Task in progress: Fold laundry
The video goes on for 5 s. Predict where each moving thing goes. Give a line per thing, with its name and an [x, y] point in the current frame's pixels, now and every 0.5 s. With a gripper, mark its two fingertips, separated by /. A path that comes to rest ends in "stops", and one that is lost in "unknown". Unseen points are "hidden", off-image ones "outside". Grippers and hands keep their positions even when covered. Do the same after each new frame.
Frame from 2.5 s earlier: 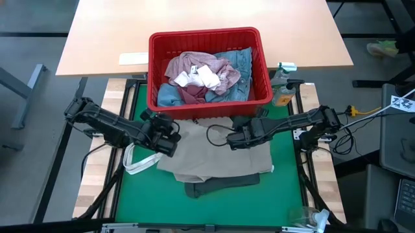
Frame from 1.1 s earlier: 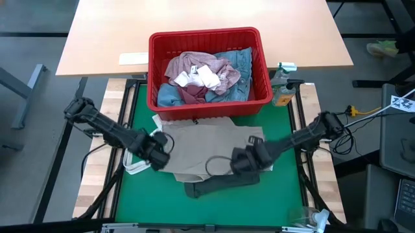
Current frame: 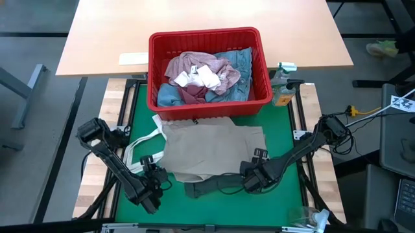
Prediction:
robot's left gripper: [158, 167]/[160, 173] [163, 166]/[164, 170] [157, 169]/[157, 170] [154, 170]/[155, 175] [157, 166]/[158, 170] [181, 151]/[183, 154] [182, 140]/[184, 143] [172, 135]/[175, 137] [167, 135]/[169, 138] [174, 159]/[175, 162] [190, 173]/[190, 177]
robot's right gripper: [251, 172]/[253, 165] [250, 173]/[251, 166] [258, 171]/[260, 164] [263, 176]/[265, 169] stops

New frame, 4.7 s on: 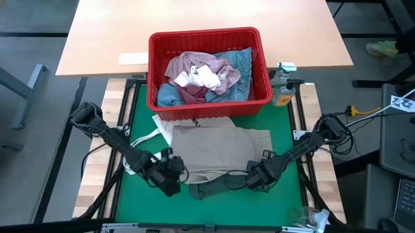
robot's left gripper: [183, 169]/[184, 173] [190, 172]/[190, 176] [179, 171]/[179, 175] [176, 176]/[175, 180] [180, 166]/[180, 170] [180, 164]/[180, 167] [183, 167]/[183, 167] [176, 172]/[176, 172] [170, 178]/[170, 178] [169, 179]/[168, 185] [170, 186]/[170, 192]
robot's right gripper: [263, 176]/[265, 169] [263, 176]/[265, 169] [263, 176]/[265, 169] [263, 176]/[265, 169] [263, 176]/[265, 169] [263, 176]/[265, 169] [262, 177]/[264, 170] [264, 179]/[265, 172] [264, 186]/[265, 178] [267, 191]/[267, 184] [250, 191]/[251, 183]

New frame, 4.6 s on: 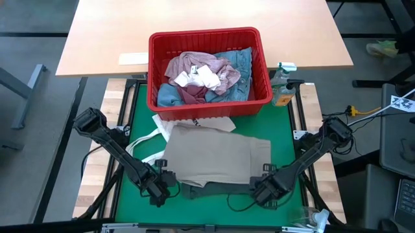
robot's left gripper: [168, 180]/[167, 186] [172, 186]/[171, 192] [171, 183]/[172, 188] [157, 171]/[157, 174] [156, 182]/[156, 184] [168, 177]/[170, 182] [177, 170]/[180, 176] [177, 176]/[177, 176] [172, 172]/[173, 172] [164, 171]/[164, 172] [159, 178]/[160, 183]
robot's right gripper: [266, 192]/[266, 185] [248, 189]/[249, 181] [246, 185]/[247, 178] [248, 187]/[249, 179] [250, 188]/[250, 180] [250, 188]/[250, 180] [250, 188]/[250, 180] [252, 182]/[254, 175] [255, 183]/[257, 176] stops

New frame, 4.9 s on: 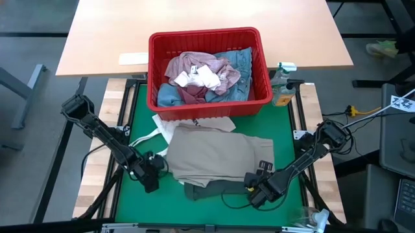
robot's left gripper: [159, 174]/[160, 179] [171, 190]/[171, 193] [181, 181]/[181, 185] [185, 179]/[184, 183] [186, 174]/[185, 177] [186, 176]/[186, 178] [189, 182]/[188, 184] [189, 177]/[189, 177] [189, 172]/[189, 177] [175, 171]/[173, 180] [176, 172]/[174, 180]
robot's right gripper: [256, 184]/[257, 177] [247, 188]/[249, 180] [239, 189]/[241, 181] [239, 189]/[240, 181] [239, 189]/[240, 182] [239, 189]/[240, 182] [243, 188]/[244, 180] stops

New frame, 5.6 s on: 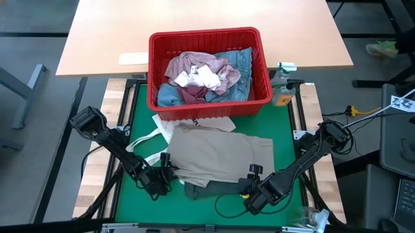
robot's left gripper: [179, 169]/[178, 176] [181, 175]/[181, 175] [195, 176]/[194, 176] [197, 175]/[196, 175] [197, 174]/[197, 175] [197, 174]/[197, 175] [196, 174]/[196, 175] [196, 175]/[195, 179] [183, 179]/[182, 186] [169, 172]/[169, 178] [174, 162]/[174, 171]
robot's right gripper: [244, 190]/[245, 182] [244, 191]/[245, 183] [223, 189]/[225, 181] [201, 183]/[203, 175] [197, 182]/[199, 174] [197, 180]/[199, 172] [196, 174]/[197, 173] stops

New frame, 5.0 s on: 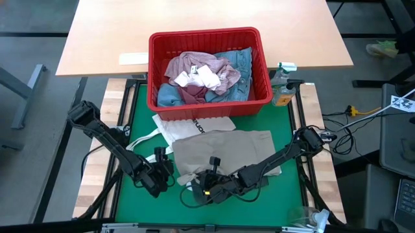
beige shorts: [226, 157] [226, 157] [226, 157] [226, 157] [226, 157] [226, 157] [226, 156] [229, 156] [236, 157] [243, 157] [248, 157]
robot's left gripper: [174, 162]/[174, 171] [178, 158]/[177, 169] [178, 158]/[178, 167] [182, 156]/[182, 166] [182, 157]/[181, 167] [183, 153]/[183, 163] [185, 157]/[185, 159] [188, 157]/[188, 158] [209, 157]/[209, 157] [232, 153]/[232, 153] [238, 157]/[238, 158]
robot's right gripper: [196, 176]/[196, 175] [196, 176]/[196, 175] [196, 176]/[196, 175] [196, 176]/[196, 175] [196, 176]/[196, 175] [195, 176]/[195, 176] [195, 176]/[195, 175] [200, 177]/[200, 176] [217, 182]/[218, 181] [237, 176]/[237, 176] [247, 176]/[248, 176]

